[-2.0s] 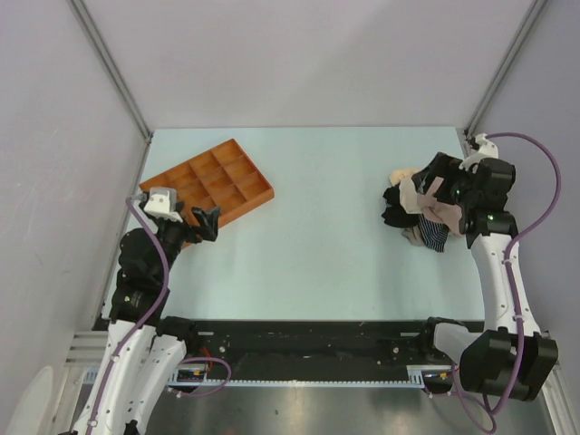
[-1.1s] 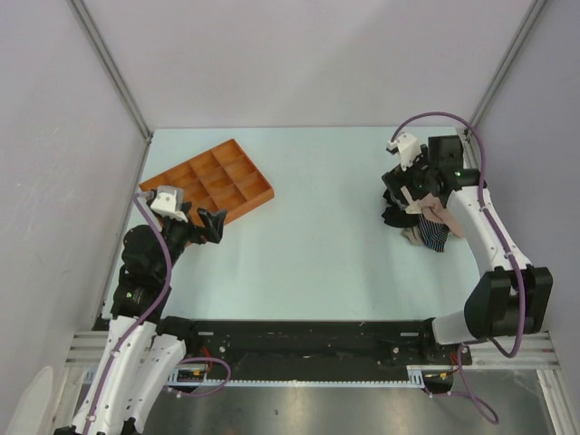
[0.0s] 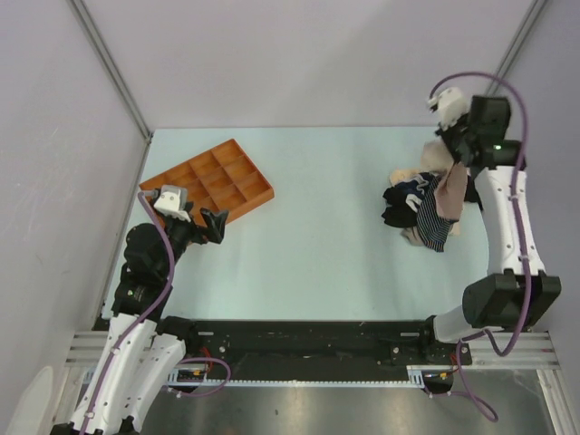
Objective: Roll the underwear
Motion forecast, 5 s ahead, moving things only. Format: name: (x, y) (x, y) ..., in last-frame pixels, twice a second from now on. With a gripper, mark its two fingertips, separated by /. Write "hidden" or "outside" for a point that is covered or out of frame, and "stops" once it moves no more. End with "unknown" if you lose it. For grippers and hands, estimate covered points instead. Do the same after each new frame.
pink underwear with cream waistband: (448, 181) (421, 179) (365, 255) (349, 277) stops
robot's left gripper: (195, 203)/(227, 210) (196, 203)/(227, 210) (206, 204)/(235, 214) (290, 251)/(305, 273) (316, 265)/(322, 286) (322, 273)/(322, 275) (318, 258)/(318, 258) (313, 257)/(321, 268) (318, 272)/(326, 279) (316, 274)/(323, 278) (324, 275)/(324, 275)
robot's right gripper: (456, 146)/(456, 146) (390, 138)/(390, 138) (369, 228)/(377, 222) (365, 248)/(367, 236) (379, 244)/(383, 232) (379, 246)/(382, 233) (377, 252)/(379, 240) (360, 262)/(362, 246) stops

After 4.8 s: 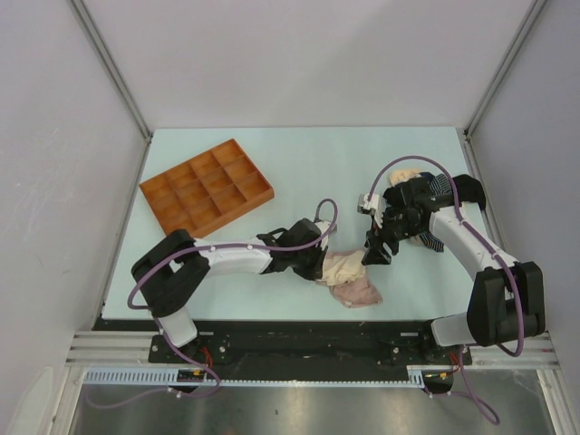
pink underwear with cream waistband: (349, 277) (347, 278) (345, 278) (325, 263) (317, 253) (317, 247) (318, 233) (327, 260) (327, 272) (322, 272) (318, 272)
robot's left gripper: (321, 276)/(321, 276) (327, 261)/(327, 261) (330, 244)/(330, 244) (328, 226)/(328, 226) (326, 219)/(326, 219) (314, 211)/(314, 211) (301, 206)/(301, 206) (284, 217)/(284, 217) (277, 255)/(277, 255) (270, 198)/(287, 194) (246, 221)/(266, 221)
robot's right gripper: (362, 262)/(365, 246) (363, 267)/(365, 251) (352, 265)/(358, 240) (340, 268)/(346, 244) (324, 262)/(332, 241) (325, 250)/(333, 235) (335, 232)/(335, 232) (338, 247)/(338, 247) (337, 259)/(337, 259) (349, 217)/(361, 200) (351, 235)/(359, 225)

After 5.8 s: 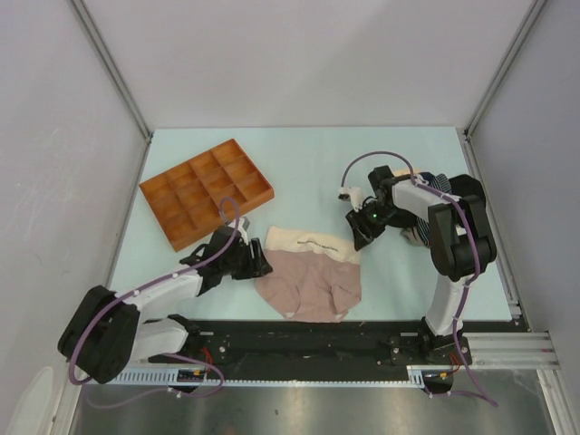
pink underwear with cream waistband: (311, 273) (315, 263) (320, 252) (318, 252) (317, 252) (314, 254) (304, 261) (298, 263) stops
robot's left gripper: (256, 271)/(271, 269) (262, 262)/(262, 262) (270, 230)/(271, 230) (247, 214)/(267, 214) (197, 210)/(228, 208) (175, 219)/(208, 216) (171, 223)/(204, 220) (179, 227)/(210, 226) (204, 229)/(234, 230) (211, 231)/(240, 232) (212, 230)/(241, 231)
robot's right gripper: (356, 249)/(362, 244) (362, 244)/(362, 244) (370, 227)/(370, 227) (380, 226)/(389, 216) (321, 290)/(315, 268) (302, 298)/(301, 284) (274, 294)/(274, 294) (266, 267)/(268, 252) (311, 220)/(308, 201) (302, 219)/(296, 201) (299, 216)/(295, 206)

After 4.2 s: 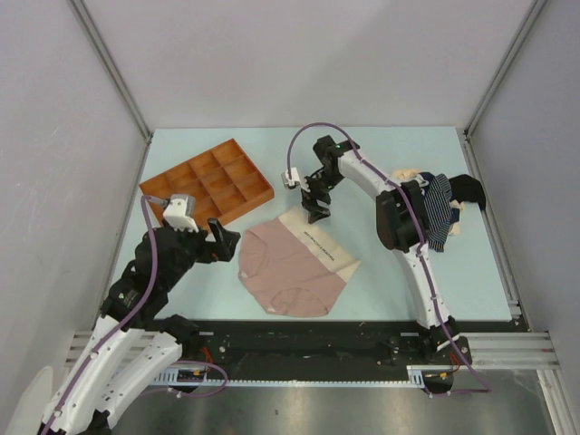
pink underwear with cream waistband: (296, 263) (296, 263) (297, 261) (301, 257) (304, 253) stops
robot's left gripper: (209, 232)/(238, 233) (212, 230)/(241, 231) (213, 230)/(242, 231) (226, 234)/(254, 235) (259, 206)/(281, 215) (278, 202)/(292, 211) (276, 202)/(286, 209) (275, 206)/(285, 212) (279, 205)/(279, 205) (279, 203)/(279, 203) (285, 215)/(285, 215)
robot's right gripper: (310, 223)/(304, 204) (301, 220)/(295, 204) (298, 214)/(296, 209) (302, 211)/(302, 211) (326, 204)/(326, 204) (326, 203)/(326, 203) (326, 202)/(326, 202) (326, 202)/(326, 202) (326, 202)/(326, 202) (327, 200)/(327, 200) (332, 204)/(332, 204)

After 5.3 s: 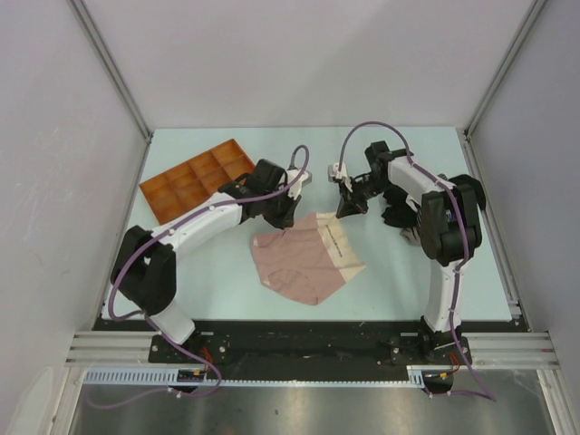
pink underwear with cream waistband: (307, 258) (308, 264) (310, 267) (311, 269) stops
robot's left gripper: (293, 225)/(293, 225) (299, 243)/(299, 243) (307, 257)/(307, 257) (312, 267)/(312, 267) (316, 273)/(316, 273) (321, 280)/(321, 280) (324, 284)/(324, 284) (320, 290)/(324, 293) (313, 284)/(321, 290) (279, 275)/(287, 277) (270, 273)/(283, 274)
robot's right gripper: (337, 216)/(337, 216) (344, 226)/(344, 226) (349, 239)/(349, 239) (355, 248)/(355, 248) (357, 254)/(357, 254) (359, 257)/(359, 257) (361, 259)/(361, 259) (363, 263)/(362, 259) (367, 259)/(366, 254) (353, 263)/(352, 262) (356, 268)/(355, 265)

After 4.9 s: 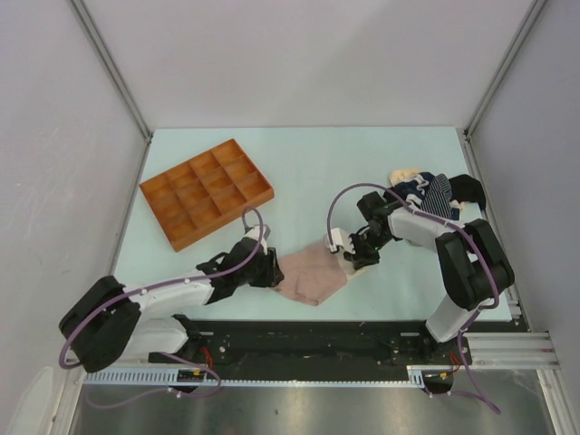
robot's left gripper: (271, 274)/(282, 275) (283, 257)/(301, 269) (304, 287)/(312, 316) (322, 289)/(326, 310) (322, 292)/(324, 303) (322, 298)/(322, 298) (319, 296)/(319, 296) (318, 288)/(318, 288) (310, 280)/(310, 280) (306, 265)/(306, 265) (303, 255)/(303, 255)
robot's right gripper: (355, 268)/(355, 266) (363, 273)/(356, 254) (366, 278)/(356, 261) (365, 276)/(356, 260) (366, 277)/(358, 262) (365, 278)/(357, 264) (361, 276)/(357, 269) (359, 273)/(358, 272) (356, 266)/(356, 266) (353, 261)/(353, 261) (350, 254)/(350, 254)

